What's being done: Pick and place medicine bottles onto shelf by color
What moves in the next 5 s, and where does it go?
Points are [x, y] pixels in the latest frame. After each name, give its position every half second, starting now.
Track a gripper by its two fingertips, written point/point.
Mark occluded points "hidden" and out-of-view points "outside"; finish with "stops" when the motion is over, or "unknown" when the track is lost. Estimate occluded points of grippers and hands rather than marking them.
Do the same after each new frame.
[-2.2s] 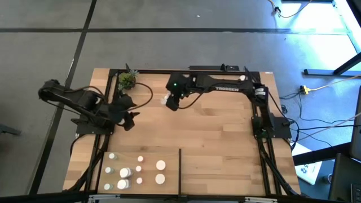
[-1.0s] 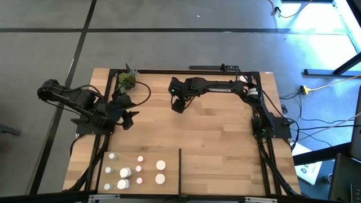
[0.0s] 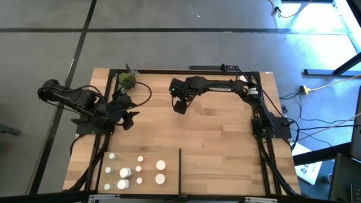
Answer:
robot's left gripper: [137, 106]/[140, 113] [137, 106]/[140, 113] [137, 106]/[140, 113] [145, 106]/[148, 113] [163, 101]/[163, 109] [173, 99]/[172, 106] [175, 98]/[175, 105] [175, 98]/[175, 105] [176, 98]/[177, 105] [179, 96]/[179, 107] [181, 96]/[181, 108]
robot's right gripper: [180, 104]/[182, 98] [178, 102]/[181, 95] [181, 90]/[184, 81] [199, 85]/[204, 76] [204, 92]/[209, 83] [205, 95]/[209, 86] stops

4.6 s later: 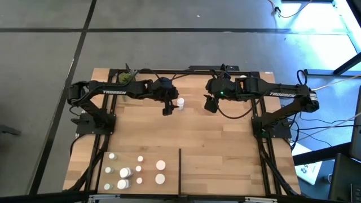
white medicine bottle: [180, 104] [180, 104] [180, 104] [180, 104] [180, 103] [180, 103] [177, 105] [171, 109] [164, 113] [155, 121] [149, 126]
robot's left gripper: [179, 95]/[179, 107] [181, 96]/[181, 107] [181, 95]/[181, 106] [181, 97]/[181, 108] [182, 97]/[181, 107] [181, 95]/[181, 106] [182, 98]/[182, 106] [178, 102]/[177, 108] [168, 109]/[166, 115] [158, 117]/[155, 124] [153, 123]/[149, 129]

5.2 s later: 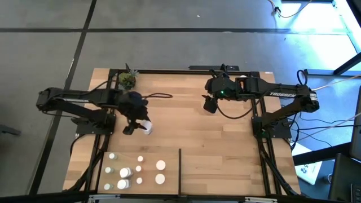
robot's left gripper: [150, 123]/[147, 129] [145, 126]/[141, 132] [144, 127]/[141, 133] [146, 129]/[143, 135] [146, 129]/[142, 135] [146, 128]/[142, 135] [146, 128]/[140, 136] [147, 122]/[142, 131] [147, 118]/[144, 128] [146, 116]/[146, 125] [145, 117]/[148, 124]
robot's right gripper: [202, 96]/[207, 87] [202, 96]/[207, 86] [202, 96]/[207, 87] [202, 96]/[207, 87] [202, 96]/[207, 87] [202, 96]/[207, 86] [202, 96]/[207, 87] [202, 96]/[207, 87] [202, 96]/[207, 87] [200, 108]/[200, 98] [208, 128]/[201, 118]

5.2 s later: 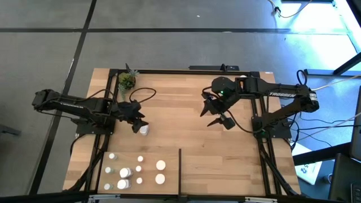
robot's left gripper: [145, 117]/[148, 124] [146, 117]/[149, 123] [138, 117]/[144, 122] [138, 124]/[146, 130] [138, 124]/[146, 130] [139, 124]/[147, 129] [140, 125]/[147, 131] [140, 125]/[148, 131] [140, 127]/[146, 131] [139, 129]/[142, 134] [139, 131]/[141, 137]

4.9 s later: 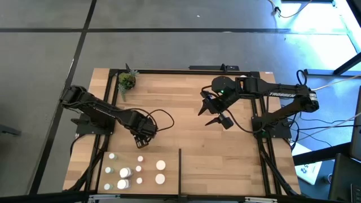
robot's left gripper: [139, 131]/[141, 136] [138, 134]/[139, 141] [130, 133]/[130, 140] [123, 142]/[123, 149] [124, 152]/[124, 159] [124, 154]/[123, 161] [124, 153]/[124, 161] [125, 152]/[124, 165] [123, 153]/[122, 166] [120, 151]/[119, 164] [134, 128]/[137, 139]

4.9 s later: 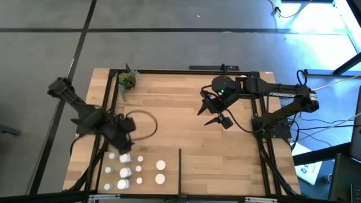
robot's left gripper: [131, 134]/[133, 146] [138, 112]/[144, 123] [142, 109]/[146, 120] [144, 109]/[149, 120] [146, 108]/[151, 118] stops
robot's right gripper: [204, 125]/[198, 116] [204, 125]/[198, 116] [204, 126]/[199, 117] [214, 85]/[221, 79] [230, 72]/[239, 70] [237, 74]/[246, 71] [239, 73]/[247, 71] [239, 76]/[248, 74] stops

